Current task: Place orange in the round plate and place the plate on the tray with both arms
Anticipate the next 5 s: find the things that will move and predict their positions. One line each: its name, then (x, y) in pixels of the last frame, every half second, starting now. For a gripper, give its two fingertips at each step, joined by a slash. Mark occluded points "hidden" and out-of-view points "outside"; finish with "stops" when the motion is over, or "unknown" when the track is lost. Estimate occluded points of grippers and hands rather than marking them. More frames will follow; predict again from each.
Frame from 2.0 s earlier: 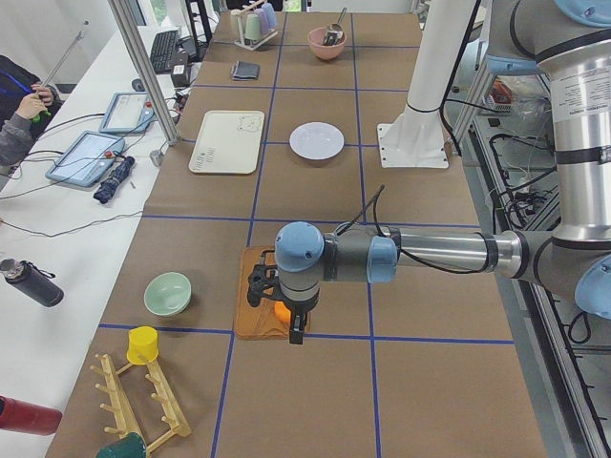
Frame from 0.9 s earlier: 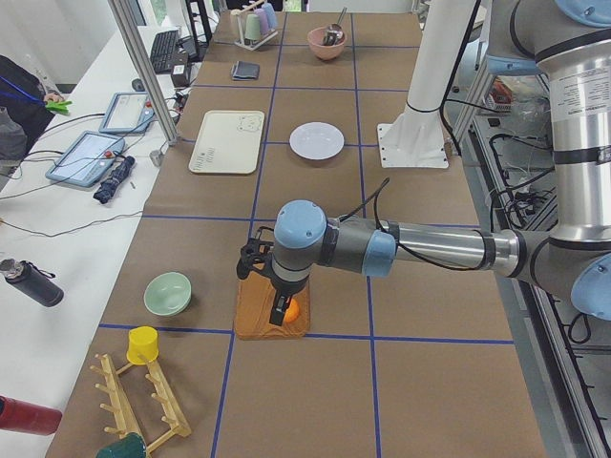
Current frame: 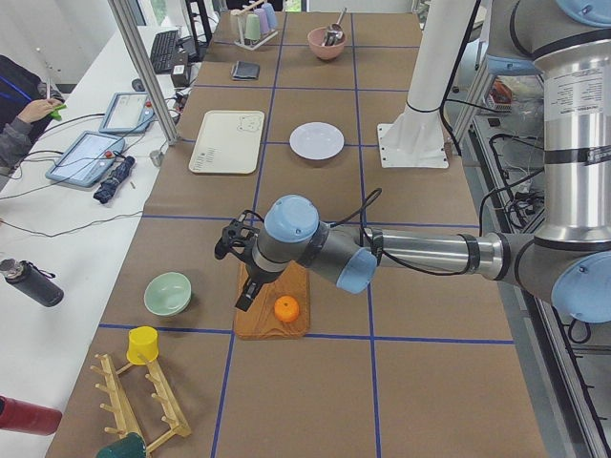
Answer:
orange: (286, 308) (286, 308) (286, 308) (286, 308) (286, 308) (285, 302) (282, 287) (269, 238) (277, 201) (291, 172) (305, 142)
robot's left gripper: (243, 304)/(260, 273) (242, 300)/(259, 271) (265, 314)/(275, 284) (275, 322)/(283, 293) (281, 326)/(287, 298) (284, 324)/(290, 298) (283, 311)/(289, 290) (269, 250)/(273, 230) (268, 185)/(268, 169) (294, 147)/(291, 135) (310, 147)/(307, 136)
robot's right gripper: outside (285, 10)/(280, 3) (290, 27)/(289, 23) (296, 33)/(295, 27) (296, 33)/(296, 27) (296, 33)/(295, 27) (296, 33)/(295, 28) (295, 33)/(295, 28) (292, 37)/(294, 33) (288, 46)/(292, 44) (288, 52)/(292, 49)

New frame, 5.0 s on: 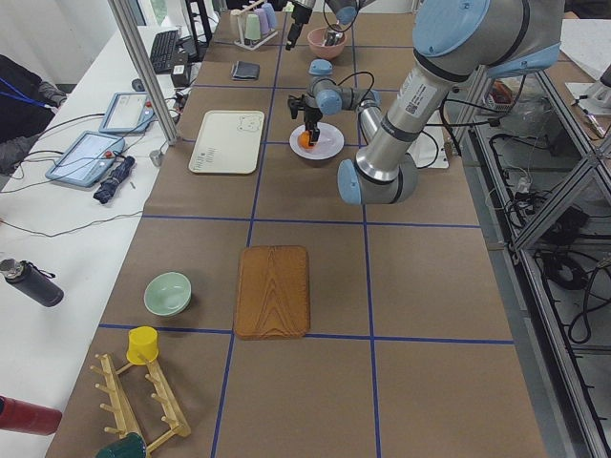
orange: (306, 140) (309, 140) (311, 140) (312, 139) hidden (312, 139) (312, 139) (311, 140) (307, 140) (304, 141) (292, 137)
white round plate: (316, 140) (316, 140) (316, 140) (316, 140) (316, 140) (316, 140) (316, 140) (315, 140) (311, 140) (307, 140) (296, 135)
robot's left gripper: (311, 147)/(307, 136) (315, 147)/(311, 135) (311, 138)/(308, 122) (276, 153)/(278, 136) (235, 205)/(246, 184) (207, 283)/(227, 256) (208, 332)/(229, 299) (210, 336)/(231, 303) (210, 337)/(231, 303) (221, 341)/(241, 308) (238, 342)/(252, 306)
robot's right gripper: (288, 52)/(292, 49) (289, 52)/(292, 49) (288, 54)/(293, 53) (293, 66)/(302, 67) (309, 84)/(319, 87) (326, 101)/(336, 105) (332, 122)/(342, 125) (332, 131)/(340, 132) (332, 134)/(334, 135) (327, 129)/(328, 130) (320, 121)/(321, 122)

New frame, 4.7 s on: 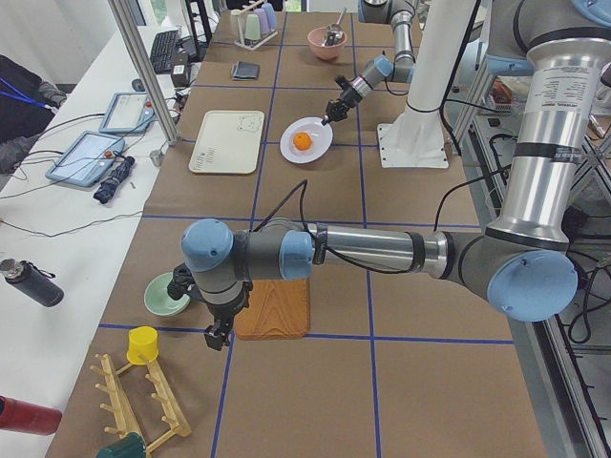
orange: (302, 141) (281, 133) (261, 124) (242, 123) (223, 131) (207, 138) stops
white round plate: (305, 140) (287, 130) (269, 120) (251, 118) (231, 128) (214, 137) stops
robot's left gripper: (227, 343)/(245, 308) (253, 339)/(264, 303) (271, 344)/(279, 308) (277, 339)/(283, 302) (274, 336)/(281, 300) (271, 333)/(278, 297) (270, 332)/(277, 296) (271, 334)/(278, 298) (273, 336)/(279, 300) (277, 339)/(283, 302) (287, 347)/(291, 310)
robot's right gripper: (323, 125)/(324, 126) (317, 117)/(317, 118) (299, 104)/(299, 105) (262, 107)/(263, 108) (238, 117)/(239, 118) (235, 122)/(240, 125) (244, 119)/(257, 121) (251, 103)/(259, 94) (254, 52)/(254, 41) (266, 17)/(264, 7) (293, 8)/outside

